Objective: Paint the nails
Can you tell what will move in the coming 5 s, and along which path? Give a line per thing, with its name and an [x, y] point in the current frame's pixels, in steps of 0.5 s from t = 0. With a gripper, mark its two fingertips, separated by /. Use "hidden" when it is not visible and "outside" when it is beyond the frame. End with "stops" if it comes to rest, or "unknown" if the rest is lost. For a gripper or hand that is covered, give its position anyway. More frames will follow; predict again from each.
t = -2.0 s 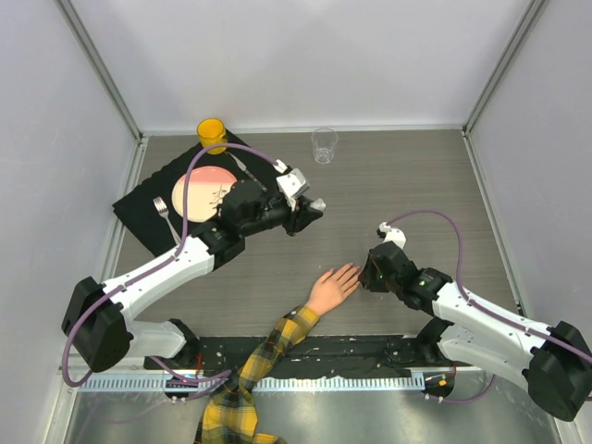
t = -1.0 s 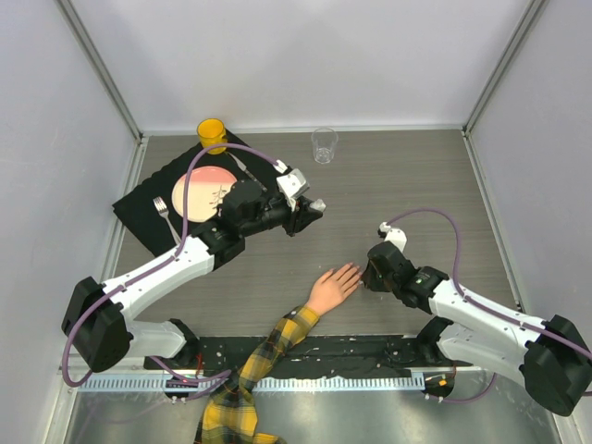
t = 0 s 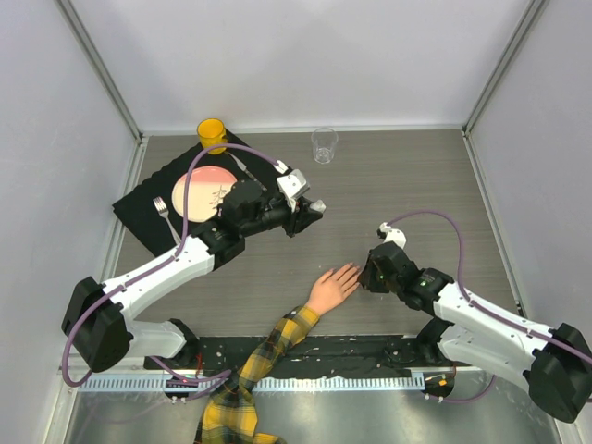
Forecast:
clear nail polish bottle: [317, 206] [317, 206] [317, 206] [317, 206] [317, 206] [317, 207] [317, 208] [302, 232] [289, 250] stops
white nail polish brush cap: hidden hidden hidden hidden hidden hidden [367, 260] [346, 213] [295, 222] hidden [295, 240]
robot's left gripper: [317, 207]/[321, 213] [317, 207]/[321, 213] [317, 208]/[321, 214] [317, 208]/[321, 214] [317, 208]/[321, 214] [317, 208]/[321, 214] [318, 209]/[322, 215] [311, 229]/[313, 237] [291, 249]/[294, 257] stops
robot's right gripper: [362, 278]/[366, 279] [363, 279]/[367, 279] [365, 278]/[369, 278] [365, 276]/[369, 276] [362, 276]/[366, 276] [363, 278]/[367, 279] [370, 258]/[374, 259] [350, 208]/[354, 207] [296, 217]/[300, 213] [297, 229]/[301, 225] [297, 235]/[301, 232]

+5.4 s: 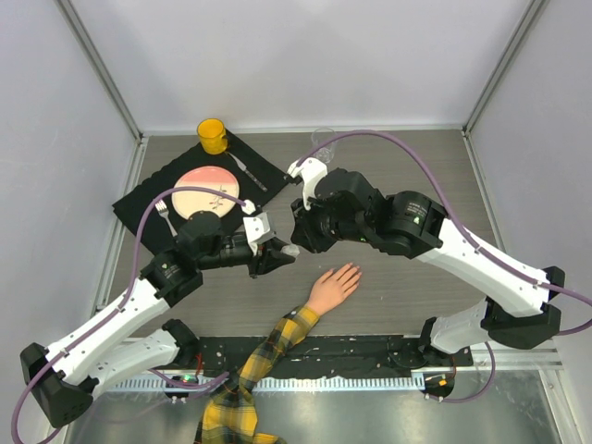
clear nail polish bottle: [290, 251] [289, 251] [288, 251] [285, 255] [284, 259] [281, 261] [278, 252] [280, 246] [291, 248] [294, 253] [295, 253]
robot's left gripper: [292, 250]/[294, 258] [292, 250]/[294, 258] [291, 250]/[293, 258] [287, 257]/[289, 265] [286, 257]/[289, 265] [285, 260]/[287, 267] [280, 250]/[284, 257] [285, 245]/[288, 253] [300, 249]/[301, 257] stops
robot's right gripper: [295, 237]/[299, 234] [296, 238]/[299, 235] [294, 240]/[298, 237] [287, 251]/[291, 248] [287, 252]/[291, 249] [283, 256]/[287, 253] [280, 246]/[285, 243] [287, 249]/[311, 235] [304, 248]/[310, 229] [297, 247]/[296, 230] [292, 243]/[290, 232]

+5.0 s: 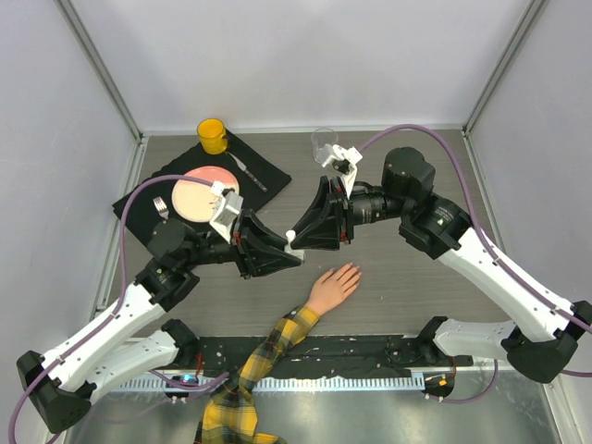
clear nail polish bottle: [295, 253] [291, 241] [280, 206] [280, 212] [283, 235] [286, 257] [286, 250] [282, 213] [287, 217] [284, 248] [282, 261]
white nail polish brush cap: [290, 237] [288, 225] hidden [282, 203] [283, 223] [284, 243] [285, 235] [286, 200] hidden [282, 238] [280, 249]
robot's left gripper: [300, 251]/[300, 259] [296, 240]/[297, 247] [285, 202]/[290, 207] [282, 221]/[286, 228] [290, 257]/[290, 266] [291, 258]/[290, 267] [292, 257]/[291, 266] [283, 212]/[288, 219] [292, 211]/[297, 218] [290, 250]/[290, 259] [290, 262]/[288, 271]
robot's right gripper: [291, 243]/[290, 233] [288, 233]/[287, 231] [284, 197]/[288, 196] [274, 224]/[296, 207] [291, 252]/[291, 235] [283, 255]/[280, 244] [281, 250]/[279, 245] [272, 209]/[276, 206] [280, 208]/[297, 197] [285, 255]/[286, 236] [283, 264]/[279, 246]

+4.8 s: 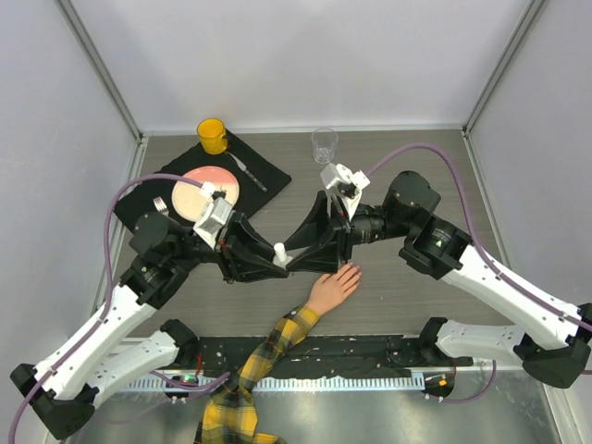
clear nail polish bottle: [282, 261] [283, 262] [284, 259] [285, 255] [280, 213] [283, 225] [285, 244] [286, 248] [276, 217] [274, 217] [276, 229]
white nail polish brush cap: [279, 250] [280, 249] [281, 245] [281, 239] hidden [283, 214] [284, 231] [282, 234] [275, 208] [273, 207] [275, 218]
robot's left gripper: [290, 261]/[287, 271] [290, 263]/[288, 272] [292, 266]/[289, 274] [289, 250]/[289, 259] [279, 210]/[284, 216] [285, 221]/[289, 227] [291, 247]/[291, 255] [291, 250]/[291, 258] [280, 218]/[284, 224] [279, 216]/[284, 221] [280, 241]/[283, 247]
robot's right gripper: [286, 264]/[282, 246] [282, 263]/[277, 247] [281, 260]/[277, 247] [277, 241]/[277, 239] [276, 202]/[280, 200] [274, 221]/[293, 204] [288, 241]/[291, 228] [280, 241]/[279, 237] [273, 213]/[275, 210] [276, 215]/[288, 207] [283, 238]/[289, 221]

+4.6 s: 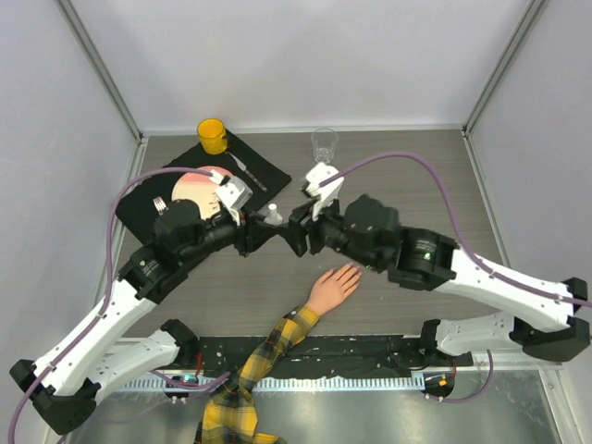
clear nail polish bottle: [274, 219] [277, 232] [279, 240] [280, 237] [281, 233] [281, 229] [280, 226] [282, 249] [281, 261] [282, 262] [266, 229]
white nail polish brush cap: [273, 209] [275, 221] [276, 227] [276, 222] [276, 218] [276, 215] [277, 215] [276, 237] [275, 247] [275, 245] [266, 216]
robot's left gripper: [274, 222]/[279, 228] [283, 243]/[285, 249] [285, 244]/[287, 251] [287, 248]/[288, 255] [287, 250]/[288, 257] [274, 213]/[280, 218] [286, 223]/[290, 229] [285, 250]/[285, 258] [285, 261]/[285, 269] [286, 261]/[285, 269] [268, 224]/[273, 229]
robot's right gripper: [277, 225]/[294, 209] [280, 245]/[282, 231] [282, 248]/[282, 233] [282, 243]/[283, 227] [276, 239]/[276, 234] [263, 206]/[267, 202] [275, 215]/[284, 209] [290, 229]/[302, 206] [280, 249]/[281, 231] [272, 249]/[272, 247] [263, 215]/[267, 212]

